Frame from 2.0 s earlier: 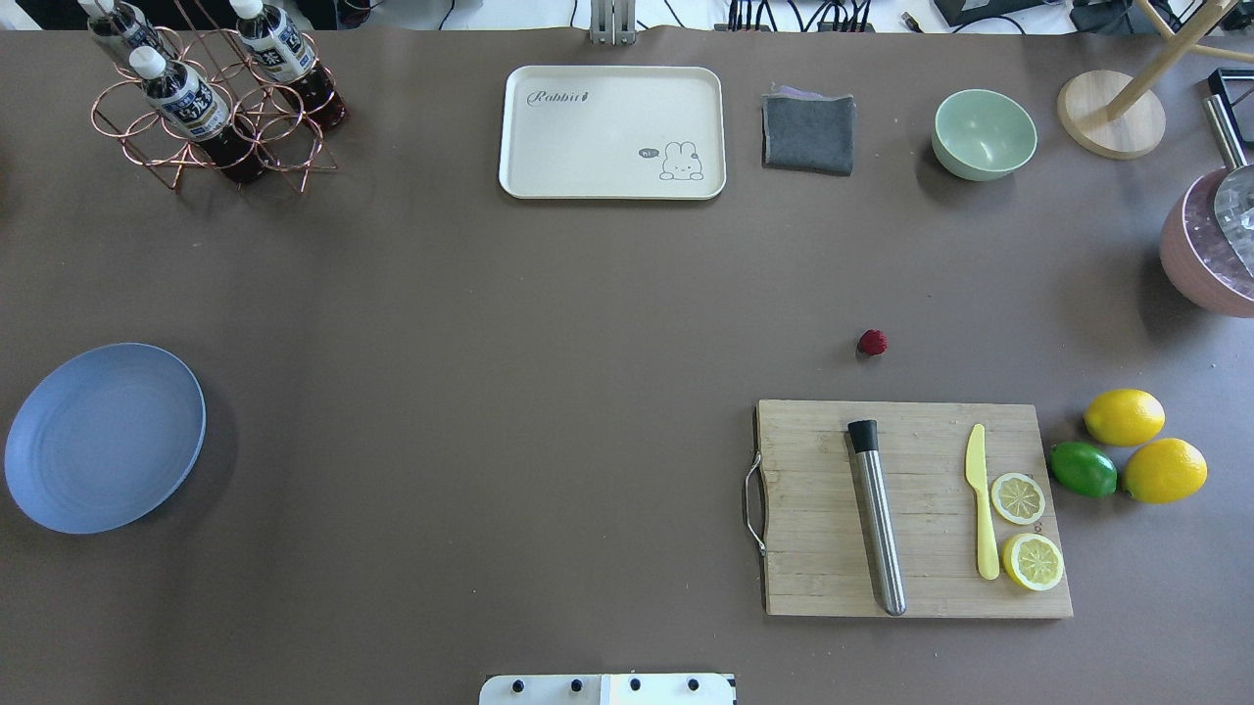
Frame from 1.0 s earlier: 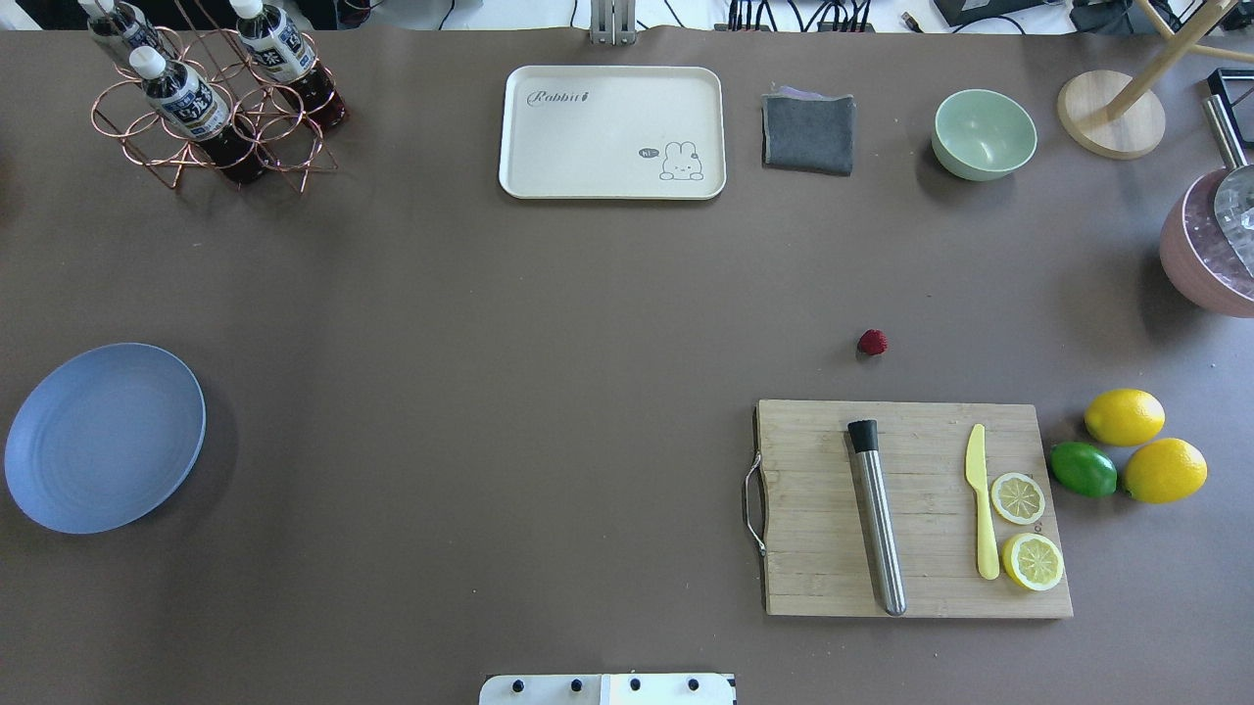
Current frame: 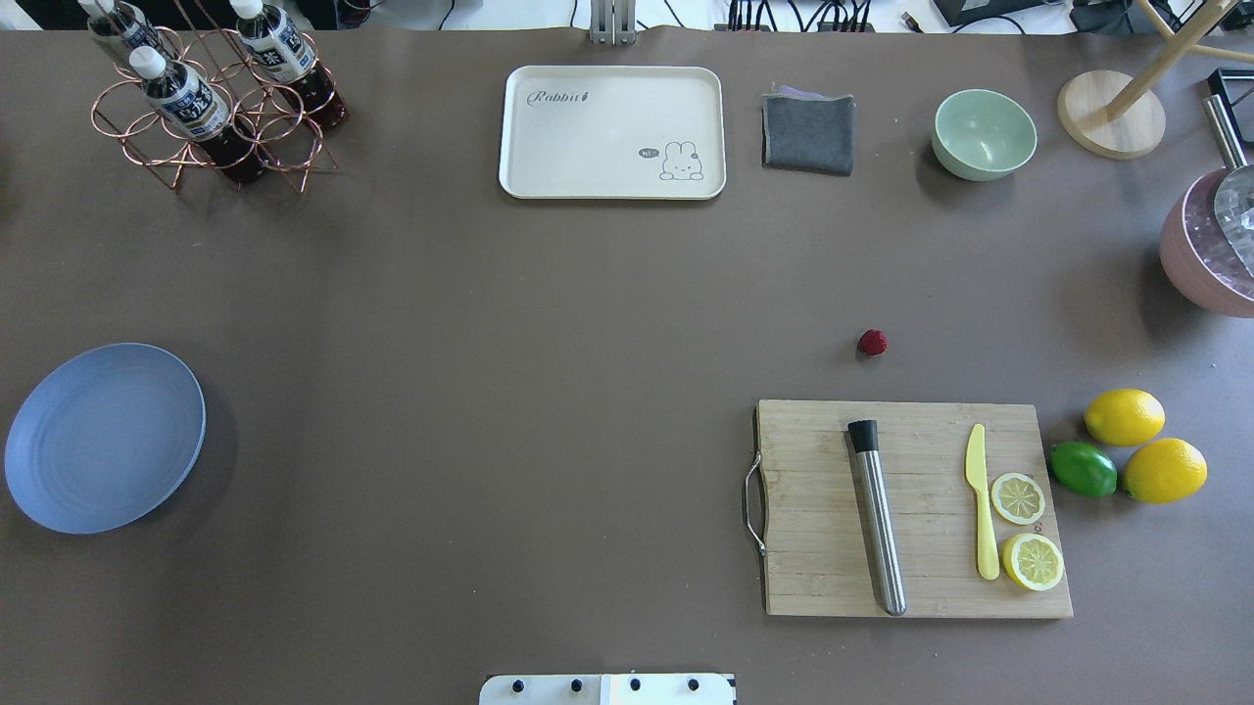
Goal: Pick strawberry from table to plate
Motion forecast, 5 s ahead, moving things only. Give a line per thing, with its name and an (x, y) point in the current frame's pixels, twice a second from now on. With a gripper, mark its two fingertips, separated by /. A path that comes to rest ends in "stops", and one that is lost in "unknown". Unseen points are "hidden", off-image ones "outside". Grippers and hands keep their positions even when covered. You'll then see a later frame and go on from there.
blue plate: (106, 439) (106, 439) (106, 439) (106, 439) (106, 439) (106, 439) (106, 439) (116, 430) (157, 416) (264, 375) (433, 369)
robot's left gripper: outside outside outside outside/(29, 398) (6, 413)/(54, 417) (21, 417)/(54, 420) (28, 420)/(50, 423) (39, 423)/(42, 423) (61, 409)/(63, 409) (154, 380)/(157, 379) (343, 378)/(346, 377)
robot's right gripper: outside outside outside outside outside outside outside outside outside (1184, 242)/(1250, 228) (1042, 257)/(1111, 251)

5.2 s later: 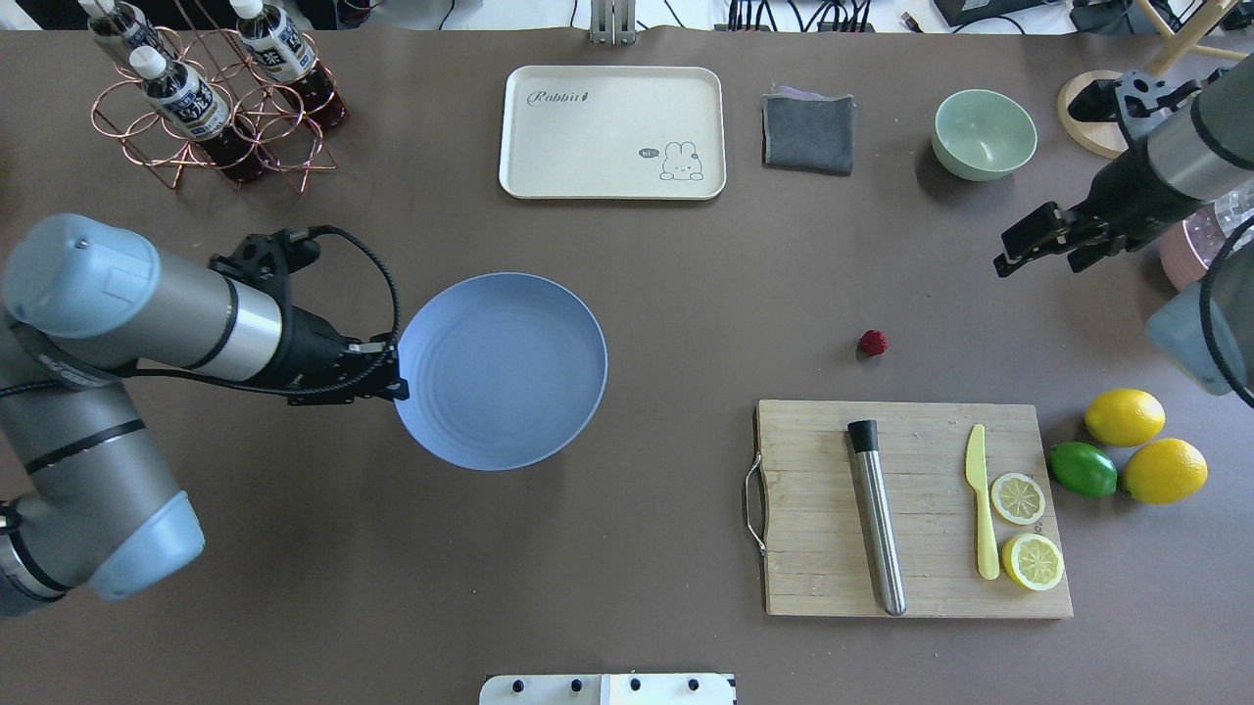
blue plate: (502, 370) (588, 417) (611, 435) stops
red strawberry: (872, 343) (872, 343) (872, 343) (873, 343) (876, 339) (861, 316) (790, 321) (681, 386) hidden hidden hidden
robot's left gripper: (403, 392)/(406, 391) (510, 441)/(514, 440) (522, 455)/(525, 454) (524, 457)/(529, 456) (503, 461)/(554, 444) (474, 424)/(536, 401) (330, 336)/(391, 318) (176, 294)/(239, 279) (149, 295)/(211, 282) stops
robot's right gripper: (997, 272)/(1065, 266) (919, 314)/(988, 307) (871, 345)/(937, 334) (842, 352)/(904, 340) (856, 352)/(883, 347) (847, 321)/(869, 317) (774, 321)/(798, 320) (658, 391)/(684, 392) (611, 435)/(637, 435) (607, 452)/(633, 451) (606, 456)/(632, 455)

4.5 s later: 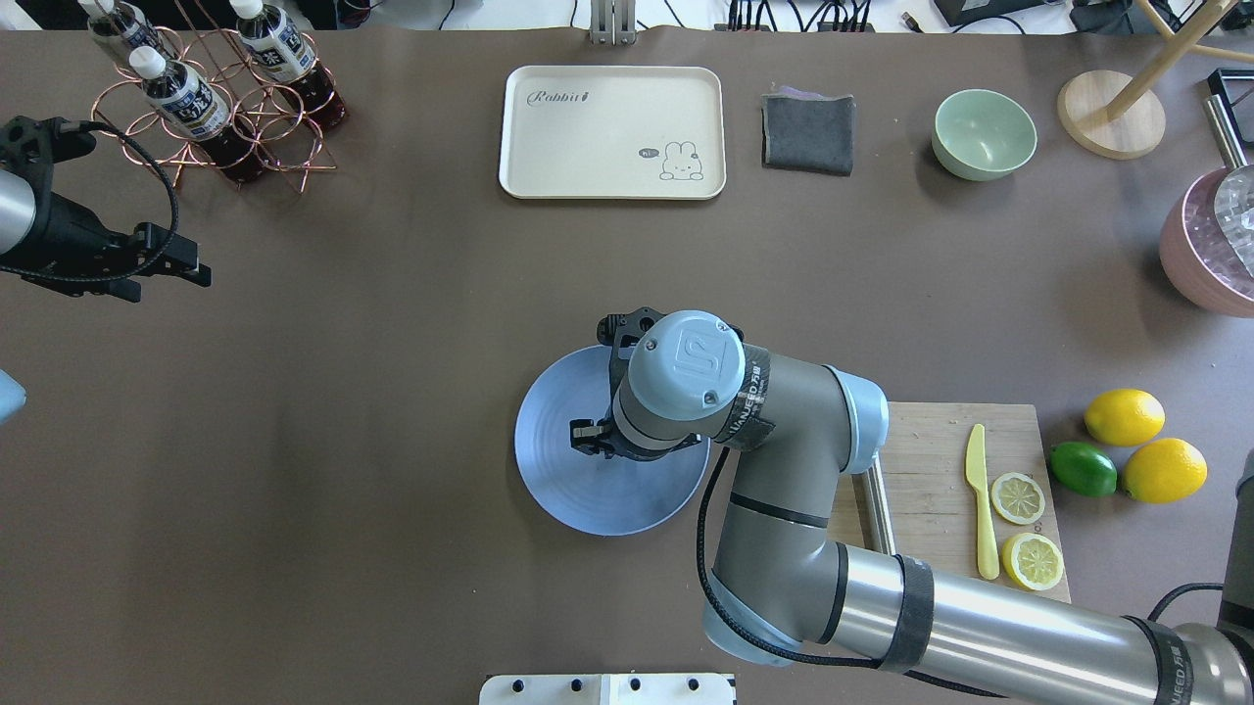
robot's left gripper: (147, 295)/(211, 281) (147, 296)/(212, 282) (147, 296)/(212, 281) (132, 297)/(197, 283) outside/(50, 248) outside outside outside outside stops
robot's right gripper: (607, 452)/(633, 451) (606, 456)/(632, 455) (595, 455)/(639, 453) (632, 365)/(709, 368) (923, 255)/(993, 251) (1221, 295)/outside outside outside outside outside outside

